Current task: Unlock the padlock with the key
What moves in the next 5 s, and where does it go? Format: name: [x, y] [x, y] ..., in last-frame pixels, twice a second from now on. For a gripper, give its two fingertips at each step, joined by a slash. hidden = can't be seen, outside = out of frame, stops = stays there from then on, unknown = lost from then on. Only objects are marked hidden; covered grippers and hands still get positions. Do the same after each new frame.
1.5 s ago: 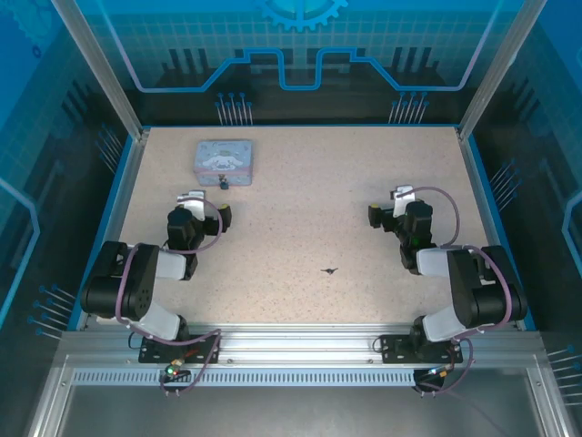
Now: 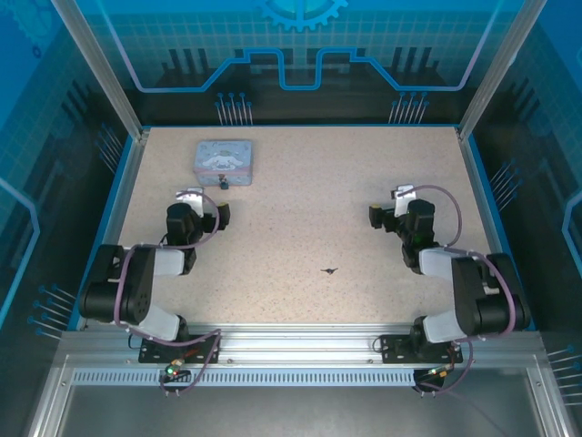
light blue tin box: [224, 163] [224, 163] [224, 163] [224, 163] [264, 174] [304, 186] [310, 188] [308, 188] [306, 193] [306, 204] [305, 211]
small blue padlock: [224, 184] [224, 184] [224, 184] [224, 184] [265, 196] [307, 208] [312, 209] [310, 209] [303, 215] [304, 228] [304, 236]
robot's left gripper: [193, 204]/[222, 205] [182, 155]/[213, 150] [185, 151]/[212, 141] [190, 157]/[213, 143] [230, 159]/[253, 150] [270, 207]/[293, 199] [264, 185]/[285, 170] [273, 183]/[290, 164] [277, 192]/[295, 174] [276, 203]/[295, 185] [274, 216]/[293, 199]
robot's right gripper: [376, 205]/[407, 201] [392, 180]/[423, 187] [373, 209]/[403, 217] [365, 221]/[394, 228] [360, 222]/[387, 229] [353, 205]/[379, 213] [339, 175]/[362, 189] [316, 175]/[337, 189] [311, 192]/[332, 206] [310, 204]/[332, 217] [310, 214]/[332, 227]

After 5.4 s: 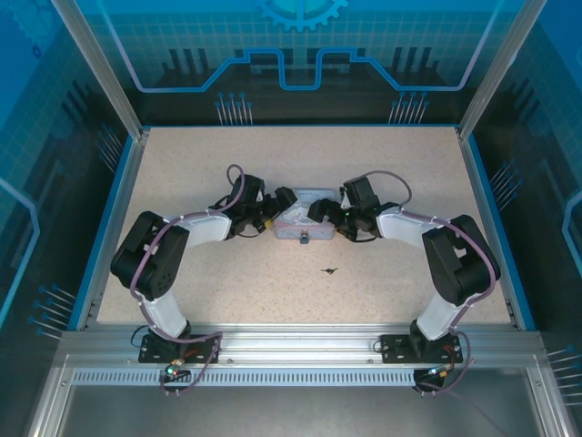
robot's left gripper: [275, 218]/[294, 201] [263, 212]/[282, 195] [250, 219]/[270, 202] [254, 223]/[273, 206] [255, 226]/[275, 208] [258, 225]/[278, 207] [260, 223]/[279, 206] [260, 224]/[280, 207] [261, 223]/[280, 206] [264, 219]/[283, 202] [265, 218]/[284, 201]
robot's right gripper: [311, 216]/[333, 228] [317, 211]/[341, 222] [318, 241]/[344, 235] [327, 265]/[345, 254] [325, 271]/[336, 263] [324, 272]/[335, 264] [324, 275]/[334, 267] [322, 275]/[334, 266] [320, 272]/[332, 264] [323, 274]/[335, 266] [324, 275]/[332, 270]

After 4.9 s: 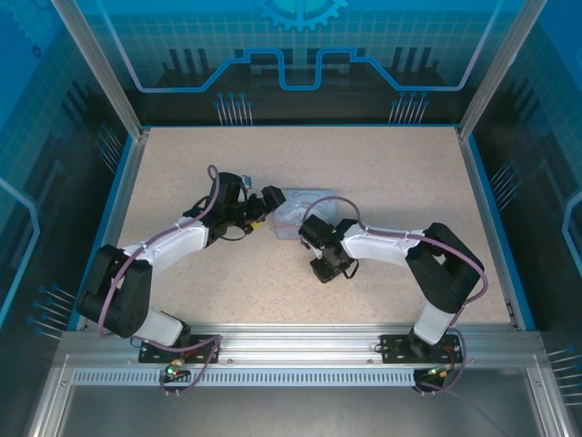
small metal key: hidden hidden hidden [329, 282] hidden hidden hidden hidden [324, 249] [324, 260] [325, 275]
robot's left gripper: [265, 218]/[284, 201] [265, 218]/[284, 201] [265, 218]/[284, 201] [265, 218]/[284, 200] [265, 216]/[284, 199] [266, 215]/[284, 198] [266, 215]/[285, 198] [266, 216]/[284, 198] [270, 214]/[287, 196] [281, 219]/[296, 200] [280, 218]/[295, 199]
robot's right gripper: [325, 275]/[333, 269] [323, 275]/[327, 273] [320, 277]/[330, 271] [320, 277]/[334, 270] [321, 280]/[335, 276] [323, 283]/[333, 280] [325, 282]/[326, 281] [325, 271]/[326, 271] [326, 250]/[327, 250] [322, 242]/[322, 242] [316, 269]/[331, 270]

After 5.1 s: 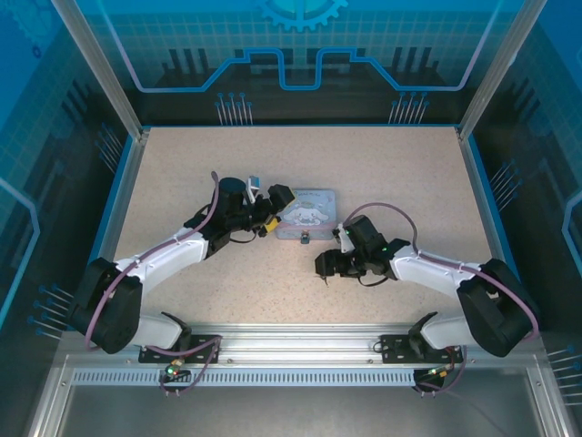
robot's right gripper: [317, 268]/[333, 269] [317, 275]/[335, 271] [316, 279]/[332, 273] [320, 278]/[330, 273] [321, 274]/[322, 273] [320, 275]/[321, 275] [321, 271]/[322, 271] [323, 279]/[325, 278] [320, 281]/[332, 276] [319, 284]/[331, 279] [320, 284]/[329, 281]

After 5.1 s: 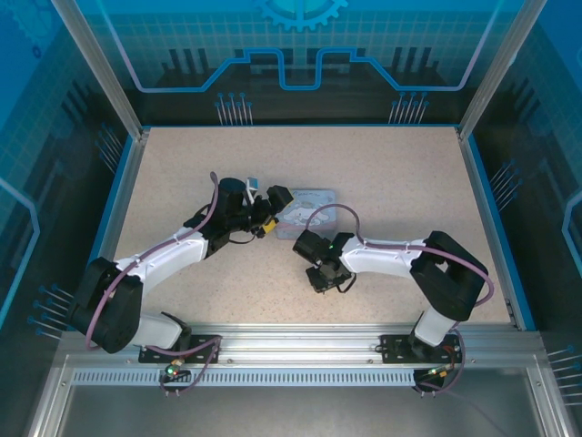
small metal key: [324, 286] [327, 285] [322, 266] [318, 255] [316, 242] [316, 239] stops
robot's left gripper: [278, 220]/[293, 199] [278, 220]/[293, 199] [278, 219]/[293, 199] [278, 223]/[293, 203] [295, 224]/[306, 208] [307, 233]/[317, 220] [314, 231]/[322, 221] [317, 232]/[322, 226] [319, 231]/[321, 229] [321, 230]/[321, 229] [322, 227]/[322, 227]
robot's right gripper: [320, 284]/[329, 281] [324, 281]/[325, 281] [322, 266]/[322, 265] [319, 257]/[319, 257] [317, 241]/[318, 241] stops

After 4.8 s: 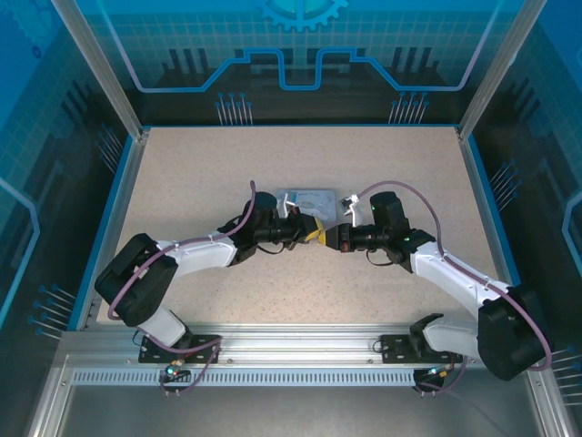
small metal key: [318, 238] [320, 238] [320, 238] [320, 236] [320, 232] [320, 227] [320, 221] [315, 204] [310, 189] [311, 190] hidden
robot's left gripper: [322, 228]/[322, 228] [321, 226]/[321, 226] [316, 233]/[324, 222] [319, 233]/[326, 224] [327, 231]/[329, 228] [328, 228]/[328, 227] [323, 213]/[323, 213] [311, 186]/[312, 186] [311, 179]/[311, 179] stops
robot's right gripper: [320, 239]/[321, 239] [322, 238]/[322, 238] [322, 237]/[323, 237] [322, 237]/[323, 237] [322, 235]/[322, 235] [321, 232]/[329, 233] [336, 218]/[344, 223] [320, 204]/[325, 210] [313, 192]/[316, 197] [311, 192]/[312, 194] [311, 192]/[311, 192]

